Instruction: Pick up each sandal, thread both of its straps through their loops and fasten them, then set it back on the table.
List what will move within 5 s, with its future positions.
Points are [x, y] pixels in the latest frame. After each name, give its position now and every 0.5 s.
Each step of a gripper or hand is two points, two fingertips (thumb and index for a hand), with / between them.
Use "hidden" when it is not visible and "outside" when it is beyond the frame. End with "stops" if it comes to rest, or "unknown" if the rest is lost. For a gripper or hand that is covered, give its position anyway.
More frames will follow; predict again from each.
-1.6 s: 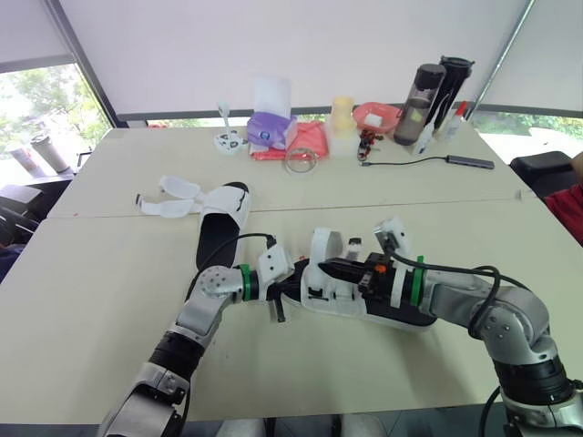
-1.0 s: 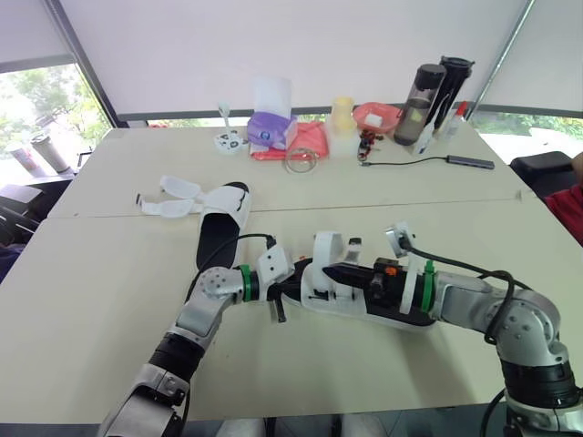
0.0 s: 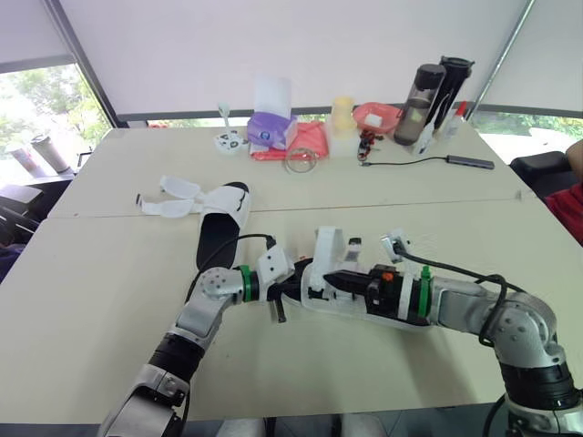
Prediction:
right gripper: [322, 276]/[325, 277] [318, 270]/[327, 267] [313, 267]/[325, 261] [311, 265]/[314, 266] [313, 270]/[315, 271] [314, 272]/[317, 272] [314, 276]/[317, 276] [314, 280]/[317, 280] [313, 282]/[316, 281] [313, 269]/[322, 266] [313, 252]/[319, 252]

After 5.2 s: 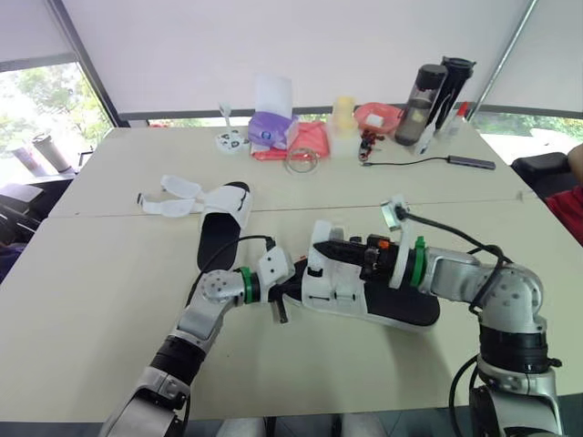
right gripper: [312, 245]/[315, 247] [317, 263]/[320, 265] [313, 270]/[316, 271] [318, 272]/[321, 272] [314, 274]/[317, 274] [315, 270]/[318, 272] [314, 279]/[317, 279] [313, 288]/[316, 287] [313, 296]/[316, 294] [314, 297]/[318, 296] [314, 290]/[317, 290]

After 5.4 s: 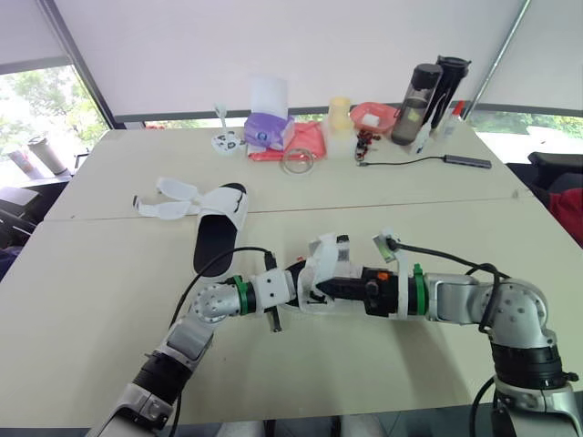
right gripper: [315, 286]/[318, 287] [311, 284]/[313, 284] [314, 274]/[317, 275] [312, 288]/[315, 288] [309, 289]/[312, 287] [311, 292]/[314, 291] [308, 294]/[311, 293] [308, 300]/[311, 298] [309, 300]/[311, 297] [311, 307]/[313, 303] [312, 316]/[317, 303]

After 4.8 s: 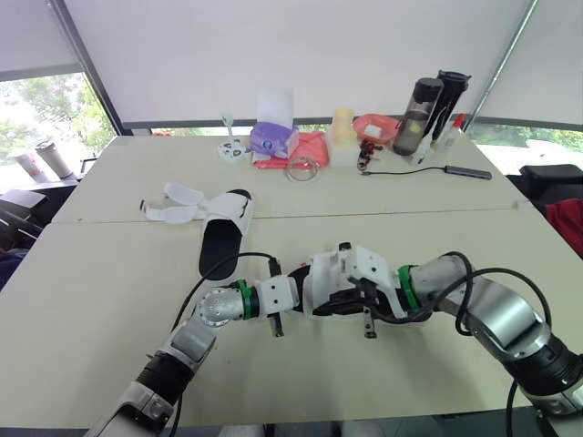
right gripper: [313, 312]/[315, 308] [311, 320]/[319, 297] [309, 329]/[323, 286] [307, 304]/[325, 276] [306, 280]/[326, 267] [309, 285]/[322, 277] [313, 290]/[319, 287] [314, 294]/[318, 292] [312, 299]/[322, 291] [315, 305]/[333, 285] [322, 315]/[341, 295]

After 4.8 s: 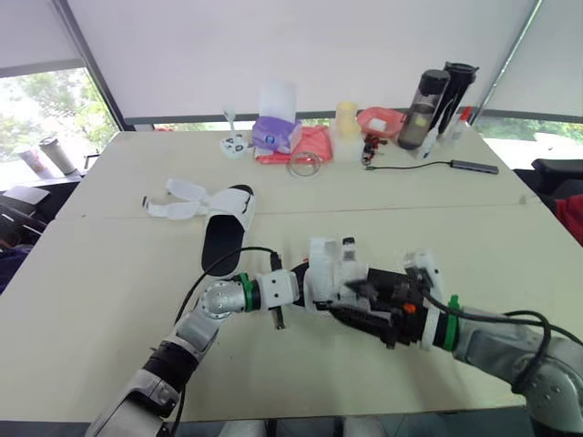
right gripper: [325, 306]/[344, 284] [316, 330]/[336, 310] [305, 315]/[325, 301] [318, 308]/[322, 306] [318, 352]/[321, 350] [322, 371]/[324, 368] [312, 271]/[315, 270] [318, 244]/[337, 234] [312, 252]/[322, 243] [311, 250]/[317, 244] [313, 243]/[318, 242]
human hand: outside outside outside outside outside [516, 153]/[510, 147] [526, 173]/[513, 165] [521, 169]/[514, 162] [562, 141]/[564, 133] outside outside

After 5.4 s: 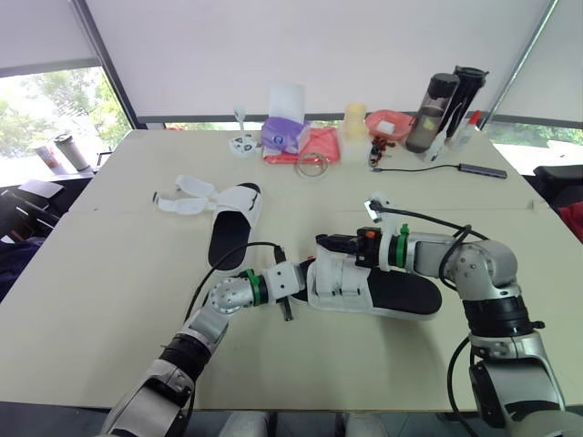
white sandal with black insole: [363, 286] [363, 286] [363, 285] [365, 286] [362, 287] [355, 290] [358, 289] [357, 277] [392, 256] [447, 241] [448, 249]
left gripper: [315, 277]/[315, 283] [315, 277]/[315, 283] [316, 276]/[316, 283] [317, 277]/[317, 283] [313, 278]/[313, 284] [296, 272]/[296, 277] [271, 269]/[271, 273] [274, 267]/[274, 270] [278, 262]/[278, 265] [284, 257]/[284, 261] [289, 258]/[289, 261]
right gripper: [315, 238]/[318, 239] [320, 245]/[323, 243] [325, 251]/[328, 248] [330, 229]/[344, 226] [350, 257]/[372, 254] [369, 279]/[377, 282] [348, 276]/[359, 286] [344, 261]/[354, 273] [383, 230]/[388, 242] [447, 203]/[443, 214] [448, 212]/[444, 223]

